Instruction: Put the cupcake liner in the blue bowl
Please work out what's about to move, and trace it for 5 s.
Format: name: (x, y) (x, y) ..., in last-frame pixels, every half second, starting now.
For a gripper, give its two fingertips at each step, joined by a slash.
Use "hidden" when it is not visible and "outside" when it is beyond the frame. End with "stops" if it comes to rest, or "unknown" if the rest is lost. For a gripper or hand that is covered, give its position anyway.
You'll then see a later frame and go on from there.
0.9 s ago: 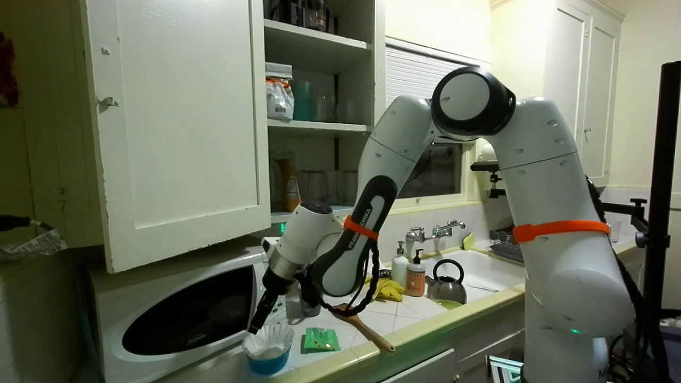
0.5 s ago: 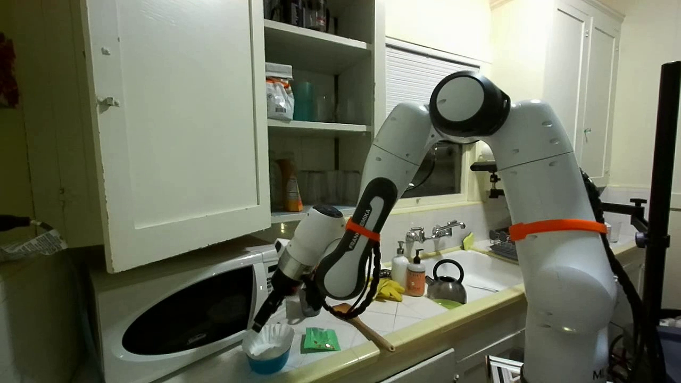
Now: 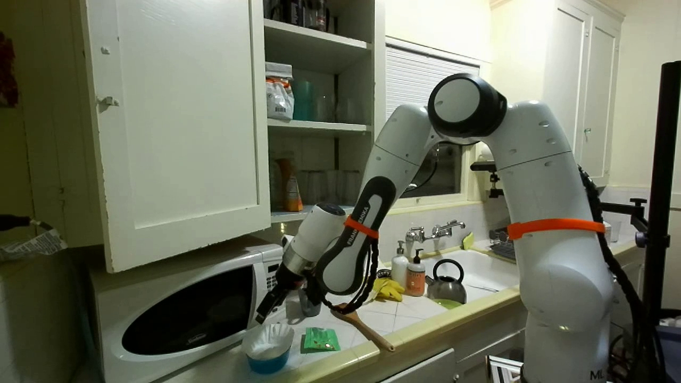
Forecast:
gripper: (277, 304)/(260, 322) (284, 315)/(264, 330) (277, 326)/(255, 341) (269, 334)/(254, 344) (263, 342)/(261, 343) (272, 353)/(272, 353) (269, 356)/(269, 356) (258, 353)/(257, 353) (268, 346)/(268, 346) (279, 353)/(279, 353) (286, 355)/(286, 356)

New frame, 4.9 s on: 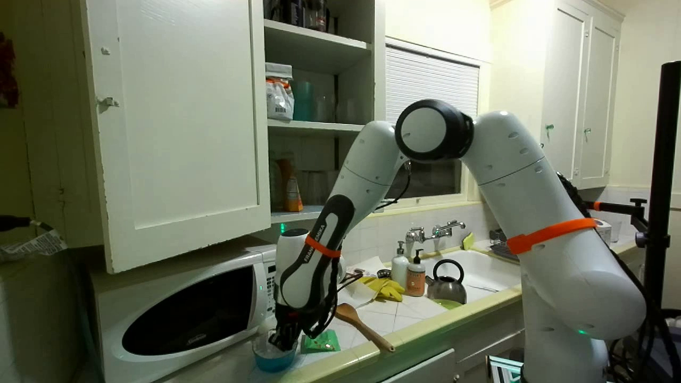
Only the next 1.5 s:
gripper: (286, 356)/(286, 357) (280, 353)/(280, 353) (270, 340)/(270, 340) (284, 311)/(283, 311)

